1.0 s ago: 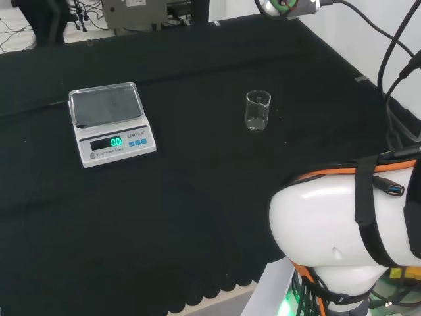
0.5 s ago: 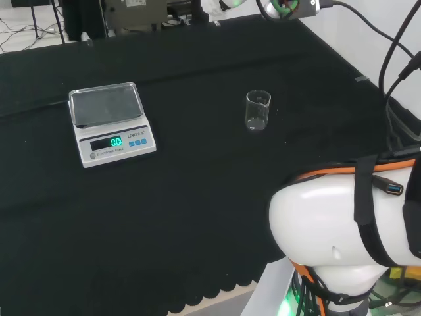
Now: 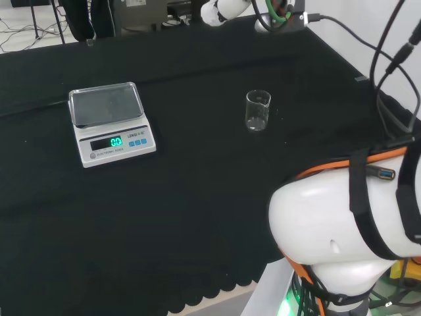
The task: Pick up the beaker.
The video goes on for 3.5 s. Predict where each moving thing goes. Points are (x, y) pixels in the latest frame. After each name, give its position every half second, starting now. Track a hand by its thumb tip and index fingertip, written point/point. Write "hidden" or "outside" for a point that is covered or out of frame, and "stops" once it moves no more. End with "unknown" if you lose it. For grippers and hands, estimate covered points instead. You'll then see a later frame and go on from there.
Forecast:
robot hand: (209, 15)/(227, 0) (219, 41)/(235, 0) (231, 69)/(242, 24) (233, 89)/(244, 44) (234, 98)/(245, 55) (237, 100)/(247, 61) (244, 105)/(252, 72) (252, 110)/(257, 84)

